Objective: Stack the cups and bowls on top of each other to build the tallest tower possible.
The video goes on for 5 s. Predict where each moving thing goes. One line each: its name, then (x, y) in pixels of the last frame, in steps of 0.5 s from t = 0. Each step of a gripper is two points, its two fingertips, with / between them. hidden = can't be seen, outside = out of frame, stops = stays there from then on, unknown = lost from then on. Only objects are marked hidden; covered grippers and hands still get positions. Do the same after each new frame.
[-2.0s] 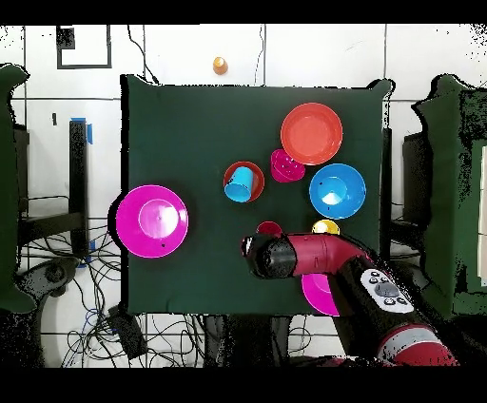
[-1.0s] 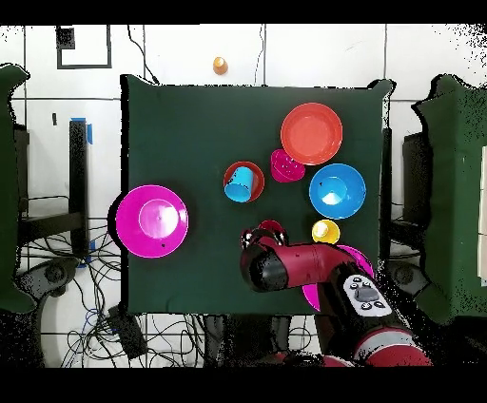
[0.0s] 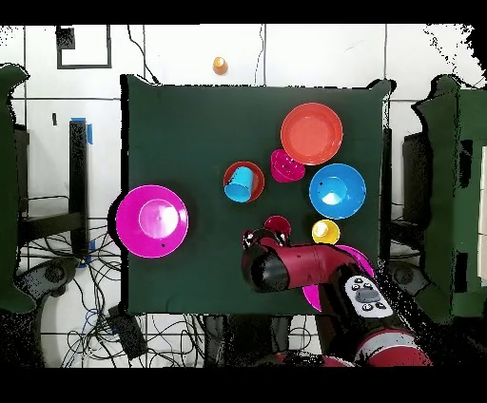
dark pink cup: (277, 227) (286, 236) (299, 231) (314, 213) (331, 208) (331, 216) (323, 220) (319, 217) hidden hidden hidden
gripper: (264, 228)/(264, 228) (275, 235)/(275, 235) (289, 240)/(289, 240) (311, 201)/(311, 201) (323, 202)/(323, 202) (318, 212)/(318, 212) (303, 220)/(303, 220) (299, 214)/(299, 214) (298, 219)/(298, 219) (308, 223)/(308, 223) (328, 238)/(328, 238)

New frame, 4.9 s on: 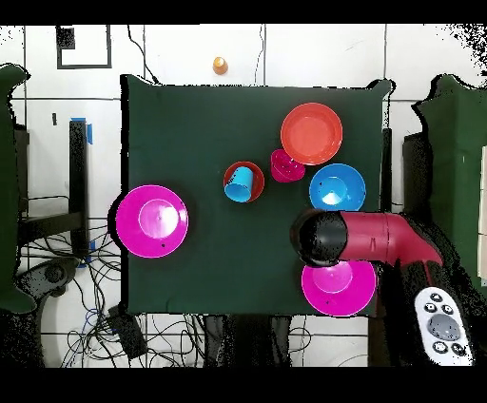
small pink bowl: (288, 166) (288, 166) (288, 166) (288, 166) (288, 166) (288, 166) (288, 166) (288, 166) (283, 172) stops
gripper: (326, 236)/(326, 236) (328, 254)/(328, 254) (322, 257)/(322, 257) (325, 244)/(325, 244) (312, 227)/(312, 227) (305, 223)/(305, 223) (297, 227)/(311, 226) (303, 229)/(317, 228) (316, 227)/(316, 227) (317, 227)/(317, 227) (310, 227)/(325, 227)

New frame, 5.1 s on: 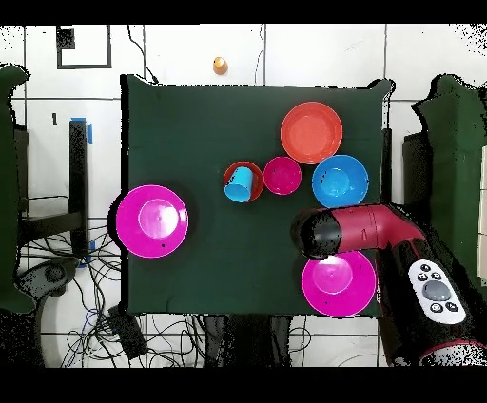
dark pink cup: hidden hidden hidden hidden hidden hidden hidden hidden hidden (319, 225) (299, 221)
yellow cup: hidden hidden hidden hidden hidden hidden hidden hidden hidden (317, 225) (298, 221)
gripper: (310, 228)/(325, 227) (309, 231)/(324, 231) (314, 228)/(317, 228) (315, 224)/(315, 224) (308, 224)/(322, 224) (308, 225)/(322, 225) (301, 230)/(315, 230) (309, 230)/(310, 230) (313, 230)/(313, 230) (306, 228)/(307, 228) (286, 220)/(287, 220)

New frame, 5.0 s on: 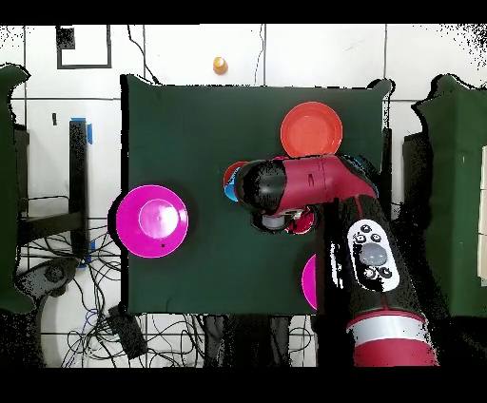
dark pink cup: (299, 221) (282, 219) (253, 217) (239, 209) (252, 199) (261, 191) (258, 187) (253, 187) (247, 196) (238, 197) (238, 195)
yellow cup: (298, 221) (280, 220) (252, 217) (238, 210) (251, 199) (260, 191) (256, 187) (252, 188) (245, 197) (237, 198) (238, 196)
gripper: (285, 220)/(286, 220) (267, 218)/(268, 218) (239, 216)/(240, 216) (215, 211)/(215, 211) (238, 200)/(238, 200) (251, 187)/(252, 188) (244, 182)/(245, 183) (238, 180)/(238, 181) (233, 192)/(233, 192) (222, 194)/(222, 194) (222, 187)/(223, 187)

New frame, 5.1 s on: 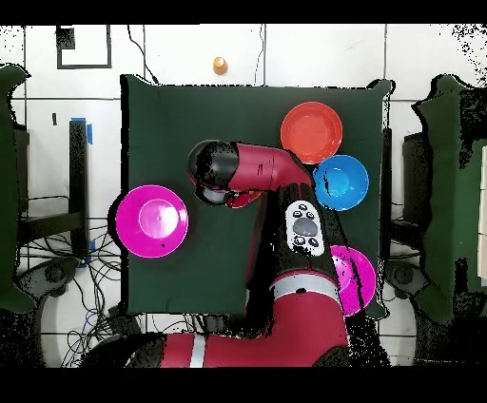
dark pink cup: (239, 195) (249, 201) (266, 195) (271, 190) (262, 203) (260, 205) (259, 204) (260, 198) (257, 188) (253, 189) (255, 201)
yellow cup: (238, 195) (248, 201) (263, 198) hidden (261, 203) (259, 205) hidden hidden hidden hidden (254, 201)
gripper: (223, 189)/(223, 190) (235, 198)/(236, 198) (260, 192)/(260, 192) (258, 181)/(258, 181) (246, 200)/(246, 200) (246, 196)/(247, 197) (245, 197)/(246, 197) (248, 192)/(248, 193) (245, 179)/(245, 179) (235, 175)/(235, 175) (241, 196)/(241, 196)

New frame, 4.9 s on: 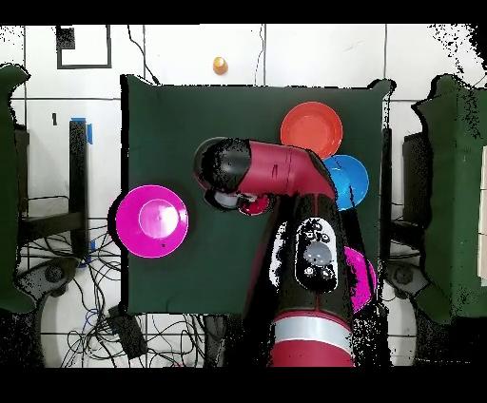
dark pink cup: (254, 201) (260, 205) (259, 208) (259, 207) (260, 196) (261, 183) (258, 188) (252, 206) (221, 235) (207, 238) (204, 234)
yellow cup: (253, 201) (259, 205) (258, 208) (257, 208) hidden hidden hidden (247, 205) (224, 228) (210, 231) (207, 227)
gripper: (241, 196)/(241, 196) (248, 197)/(248, 197) (245, 203)/(245, 203) (244, 200)/(245, 200) (247, 186)/(247, 186) (249, 173)/(249, 173) (244, 178)/(245, 179) (235, 197)/(243, 200) (233, 192)/(247, 198) (233, 187)/(248, 193) (234, 186)/(249, 192)

